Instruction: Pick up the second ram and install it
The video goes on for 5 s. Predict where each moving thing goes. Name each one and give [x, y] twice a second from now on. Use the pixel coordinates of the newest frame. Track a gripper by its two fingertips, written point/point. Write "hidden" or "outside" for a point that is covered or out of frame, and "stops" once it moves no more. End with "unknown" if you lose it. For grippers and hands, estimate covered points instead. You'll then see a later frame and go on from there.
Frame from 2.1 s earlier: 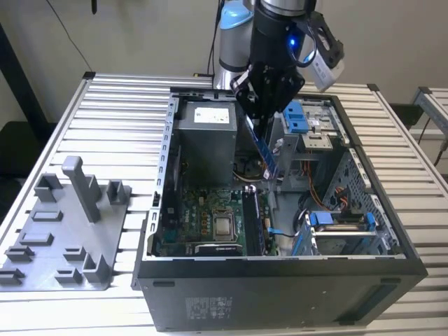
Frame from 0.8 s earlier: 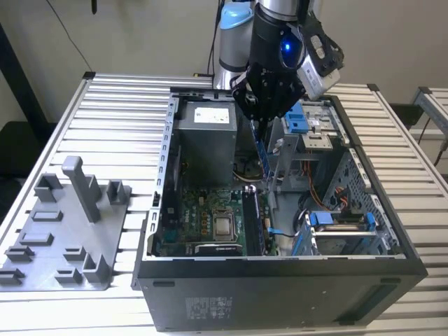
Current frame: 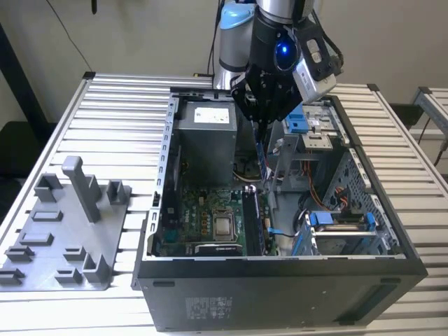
blue RAM stick: [260, 152] [260, 153] [260, 156] [260, 160] [259, 165] [259, 169] [259, 173] [258, 177] [258, 181] [258, 186] [257, 187]
gripper: [266, 150]/[265, 150] [266, 151]/[265, 151] [266, 153]/[265, 153] [266, 156]/[265, 157] [266, 161]/[265, 161] [267, 166]/[265, 166] [267, 170]/[265, 170] [266, 174]/[265, 174] [266, 177]/[264, 177] [265, 180]/[264, 180] [265, 181]/[264, 181]

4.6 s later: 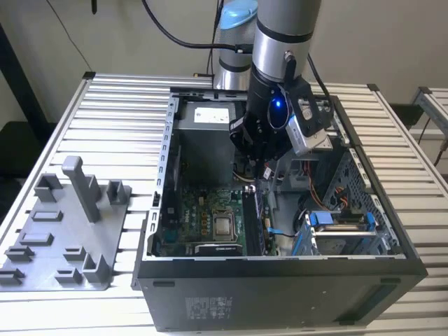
blue RAM stick: [258, 186] [257, 187] [257, 189] [256, 193] [255, 198] [254, 201] [254, 202] [253, 203] [253, 206] [252, 208] [252, 211]
gripper: [265, 181]/[264, 181] [265, 181]/[264, 181] [265, 183]/[263, 183] [264, 186]/[263, 186] [263, 189]/[262, 189] [262, 192]/[261, 192] [262, 193]/[261, 193] [262, 193]/[261, 193] [261, 194]/[260, 194] [261, 197]/[259, 197] [260, 200]/[259, 200]

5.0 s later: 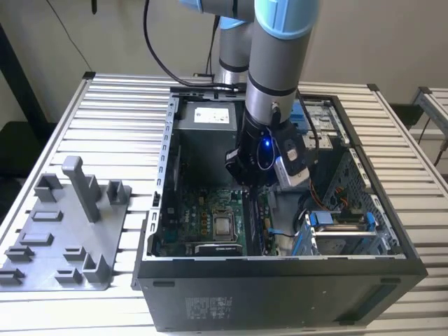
blue RAM stick: [252, 211] [252, 214] [251, 217] [251, 219] [250, 220] stops
gripper: [260, 200]/[259, 200] [260, 202]/[258, 202] [260, 206]/[258, 206] [260, 208]/[258, 208] stops

